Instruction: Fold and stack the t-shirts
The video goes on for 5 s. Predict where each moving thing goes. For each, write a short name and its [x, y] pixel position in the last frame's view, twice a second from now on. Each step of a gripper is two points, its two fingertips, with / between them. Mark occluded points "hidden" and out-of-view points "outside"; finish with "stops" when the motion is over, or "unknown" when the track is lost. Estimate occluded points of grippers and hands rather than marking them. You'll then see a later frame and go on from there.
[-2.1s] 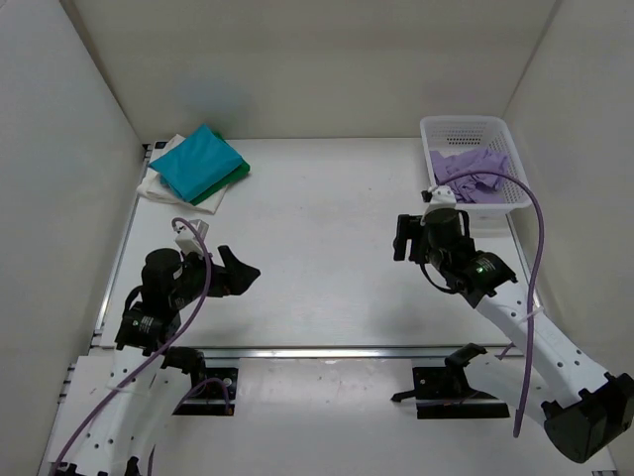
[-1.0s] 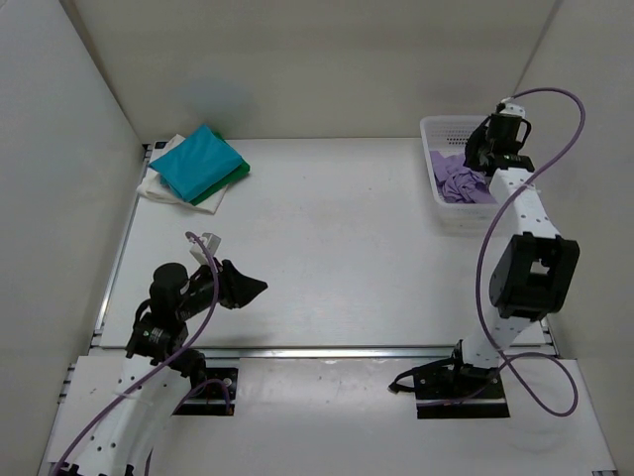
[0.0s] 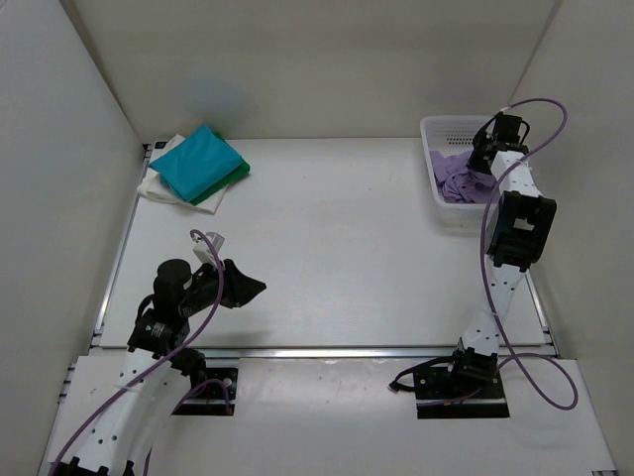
purple t-shirt: [471, 177] [469, 173] [441, 153] [328, 222] [337, 285] [337, 286] [337, 286] [338, 286] [344, 279] [338, 248] [266, 211]
robot's left gripper: [258, 282]/[265, 283] [258, 280]/[265, 282] [254, 267]/[261, 268] [238, 251]/[246, 251] [250, 280]/[257, 280] [243, 244]/[252, 242] [245, 209]/[250, 210] [244, 209]/[249, 210] [241, 215]/[248, 214] [246, 253]/[259, 249] [230, 241]/[247, 238]
robot's right gripper: [471, 165]/[477, 168] [486, 146]/[488, 147] [421, 78]/[425, 78] [419, 134]/[423, 133] [409, 224]/[414, 224] [320, 321]/[326, 314] [261, 324]/[272, 308] [252, 330]/[264, 312] [284, 300]/[286, 298] [285, 147]/[288, 145] [280, 137]/[284, 134]

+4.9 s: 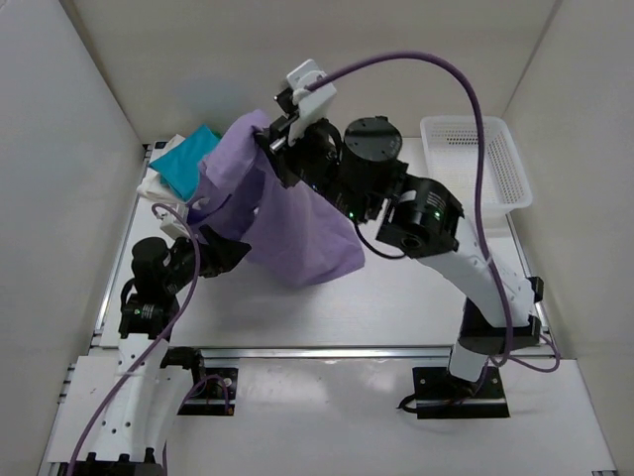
purple t-shirt: [277, 206] [283, 233] [311, 261] [328, 278] [314, 267] [254, 232] [258, 217] [308, 260] [315, 262] [315, 261] [319, 251]
robot's left gripper: [232, 248]/[249, 245] [238, 263]/[256, 260] [240, 293]/[263, 287] [249, 300]/[251, 299] [231, 185]/[231, 185] [190, 81]/[190, 81] [183, 25]/[183, 25] [345, 166]/[361, 167] [266, 234]/[268, 233] [239, 288]/[250, 284] [277, 206]/[280, 205]
robot's right gripper: [256, 133]/[261, 130] [372, 186]/[376, 184] [409, 245]/[412, 245] [417, 268]/[420, 268] [388, 231]/[391, 231] [265, 225]/[269, 221] [345, 185]/[349, 183] [410, 271]/[414, 271] [417, 274]/[420, 274] [413, 273]/[416, 274] [404, 289]/[406, 289]

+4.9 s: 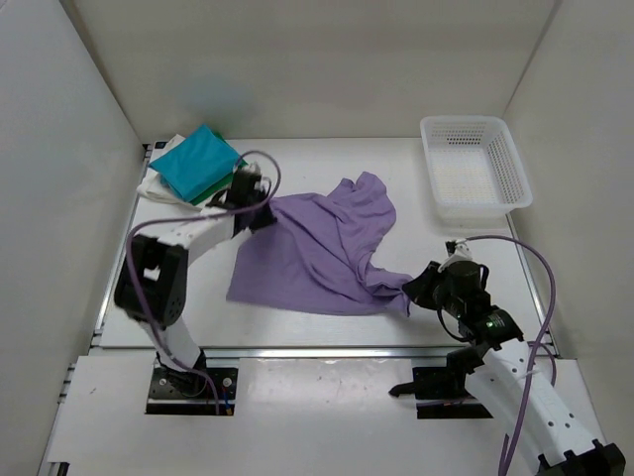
purple t-shirt: [318, 252] [326, 246] [326, 246] [326, 246] [325, 247] [325, 247] [326, 247] [327, 247] [327, 247] [327, 246] [331, 229]
robot's left gripper: [273, 221]/[273, 221] [242, 240]/[242, 240] [229, 277]/[240, 270] [240, 266]/[240, 266] [236, 257]/[236, 257] [243, 284]/[243, 284] [246, 286]/[246, 286] [247, 287]/[247, 287] [246, 287]/[246, 287] [247, 283]/[247, 283] [228, 223]/[228, 223]
robot's right gripper: [404, 287]/[406, 288] [415, 283]/[419, 285] [410, 282]/[416, 284] [410, 283]/[420, 287] [412, 275]/[428, 278] [402, 265]/[420, 265] [395, 258]/[412, 257] [400, 261]/[410, 260] [397, 266]/[408, 264] [414, 243]/[417, 243] [437, 216]/[441, 217]

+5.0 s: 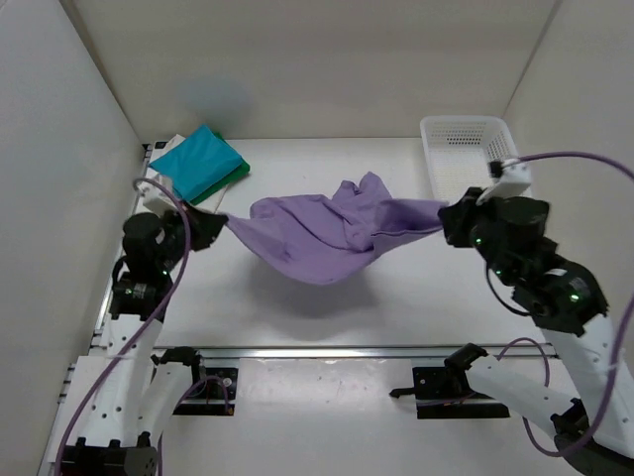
purple t-shirt: [332, 228] [322, 199] [311, 200] [303, 154] [320, 196] [330, 234] [326, 251] [326, 247] [327, 236] stops
robot's left gripper: [225, 215]/[225, 215] [168, 89]/[168, 89] [216, 157]/[216, 157] [159, 47]/[159, 47] [216, 236]/[216, 236] [222, 265]/[222, 265] [224, 287]/[224, 287] [226, 271]/[226, 271] [222, 259]/[222, 259] [215, 250]/[215, 250] [199, 245]/[210, 237]
robot's right gripper: [442, 209]/[445, 210] [456, 92]/[460, 91] [417, 100]/[420, 100] [462, 1]/[466, 1] [421, 214]/[423, 214] [422, 286]/[425, 286] [425, 296]/[428, 297] [425, 258]/[428, 259] [426, 228]/[428, 229] [418, 217]/[421, 217] [412, 210]/[426, 214]

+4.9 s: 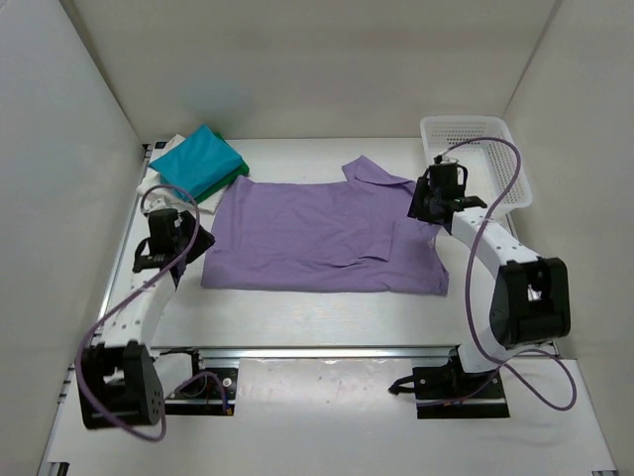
purple t-shirt: [327, 233] [327, 233] [327, 233] [326, 233] [326, 234] [326, 237] [324, 245] [325, 254] stops
robot's left gripper: [198, 247]/[212, 237] [209, 290]/[218, 280] [212, 288]/[212, 288] [200, 294]/[201, 292] [202, 288]/[208, 279] [208, 289]/[208, 289] [207, 293]/[207, 293] [190, 313]/[211, 291] [199, 249]/[199, 249] [247, 275]/[247, 275] [263, 285]/[263, 285]
robot's right gripper: [412, 211]/[425, 214] [426, 272]/[431, 274] [426, 282]/[436, 290] [427, 286]/[439, 296] [433, 285]/[442, 294] [440, 291]/[442, 293] [430, 298]/[432, 300] [445, 295]/[456, 308] [418, 283]/[421, 284] [382, 280]/[392, 284] [384, 277]/[392, 281]

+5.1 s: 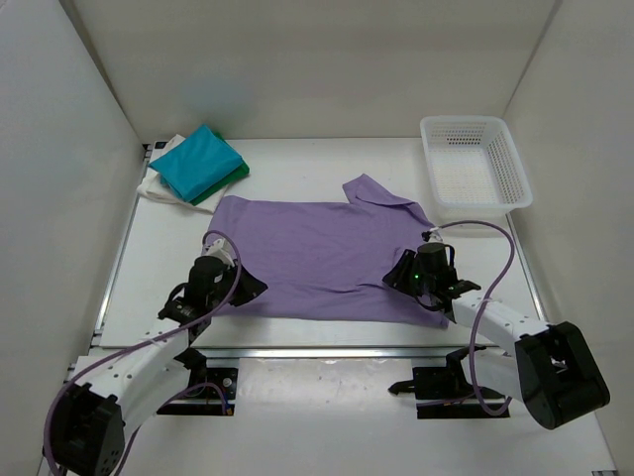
purple t-shirt: [326, 257] [326, 257] [326, 257] [326, 257] [326, 257] [326, 261] [328, 277] stops
robot's left gripper: [265, 285]/[265, 285] [267, 293]/[267, 293] [263, 298]/[263, 298] [254, 300]/[256, 300] [259, 306]/[263, 306] [262, 316]/[265, 315] [254, 292]/[262, 290] [232, 233]/[243, 228] [217, 212]/[231, 206] [216, 218]/[228, 214] [216, 219]/[229, 214]
robot's right gripper: [385, 278]/[392, 281] [383, 281]/[386, 282] [372, 258]/[376, 260] [374, 261]/[377, 262] [357, 306]/[361, 305] [358, 310]/[360, 309] [372, 308]/[377, 308] [369, 255]/[371, 255] [371, 206]/[378, 207] [355, 207]/[362, 206] [359, 210]/[365, 209]

